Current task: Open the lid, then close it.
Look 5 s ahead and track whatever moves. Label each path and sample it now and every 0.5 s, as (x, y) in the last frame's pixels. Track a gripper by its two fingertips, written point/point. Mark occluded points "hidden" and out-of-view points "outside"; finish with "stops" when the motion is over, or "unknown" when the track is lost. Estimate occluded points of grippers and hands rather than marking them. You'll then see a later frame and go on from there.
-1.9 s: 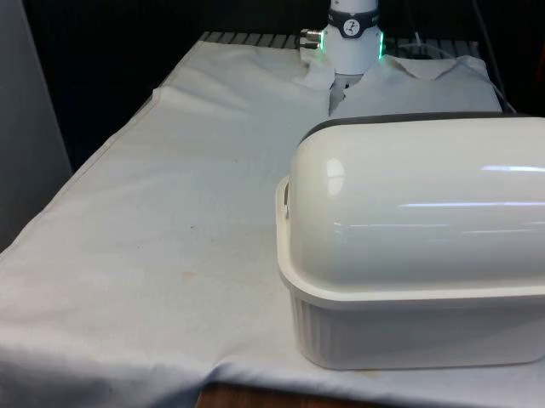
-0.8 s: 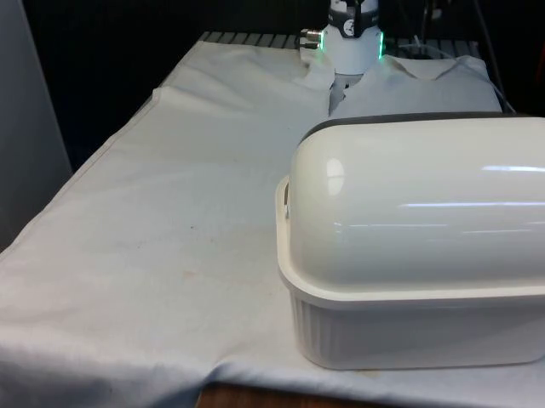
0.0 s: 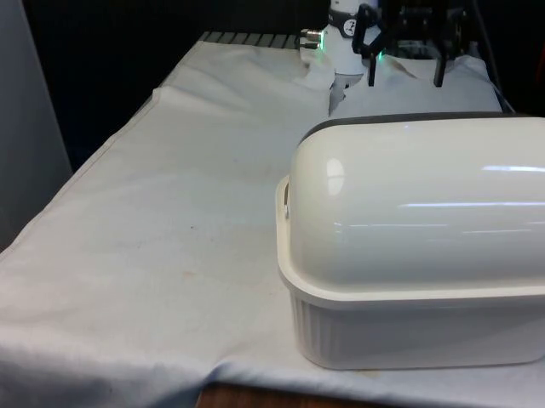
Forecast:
black two-finger gripper: (371, 85)/(438, 86) (370, 102)/(438, 103) (367, 120)/(433, 119) (363, 138)/(428, 136) (380, 151)/(410, 150) (397, 149)/(408, 149) (404, 146)/(412, 146) (409, 147)/(417, 147) (413, 145)/(421, 145) (414, 137)/(422, 137) (416, 128)/(423, 128)

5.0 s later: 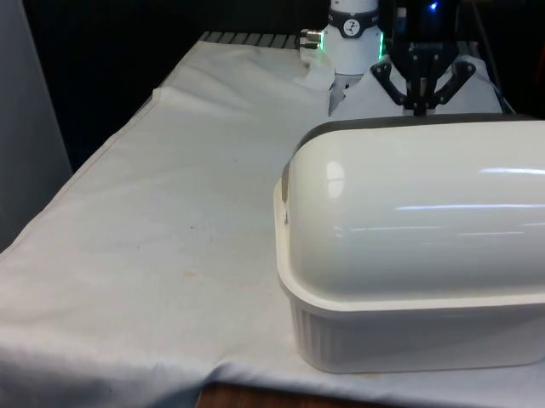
gray lid with copper handle: (416, 146) (421, 147) (427, 152) (430, 157) (433, 162) stops
black two-finger gripper: (416, 128)/(423, 128) (420, 116)/(427, 116) (424, 108)/(432, 108) (437, 109)/(445, 109) (449, 102)/(459, 101) (456, 80)/(467, 79) (461, 51)/(471, 50) (465, 22)/(476, 22) (461, 12)/(481, 12) (452, 15)/(487, 15) (431, 13)/(510, 11)

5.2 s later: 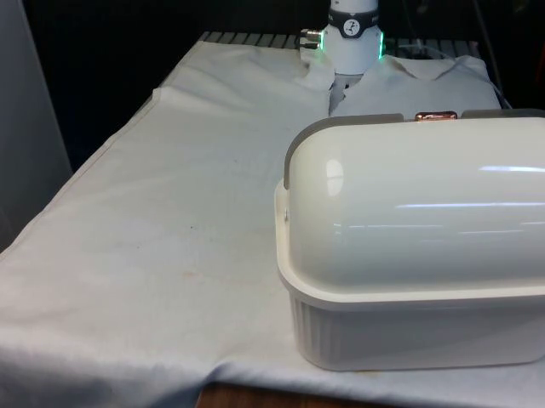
black two-finger gripper: (422, 12)/(520, 9) (434, 44)/(500, 42) (447, 76)/(480, 75) (457, 94)/(468, 93) (454, 109)/(465, 109) (450, 114)/(461, 114) (446, 117)/(456, 117) (442, 119)/(452, 119) (438, 121)/(447, 121) (433, 121)/(442, 121) (428, 118)/(436, 118)

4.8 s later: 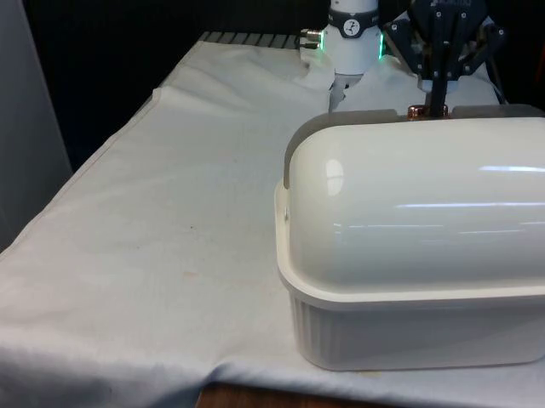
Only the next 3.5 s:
gray lid with copper handle: (430, 157) (427, 152) (421, 147) (415, 147) (412, 149) stops
black two-finger gripper: (430, 119)/(439, 119) (424, 117)/(433, 117) (417, 119)/(426, 119) (414, 128)/(422, 128) (414, 121)/(421, 121) (413, 113)/(420, 113) (405, 106)/(428, 105) (391, 98)/(443, 97)

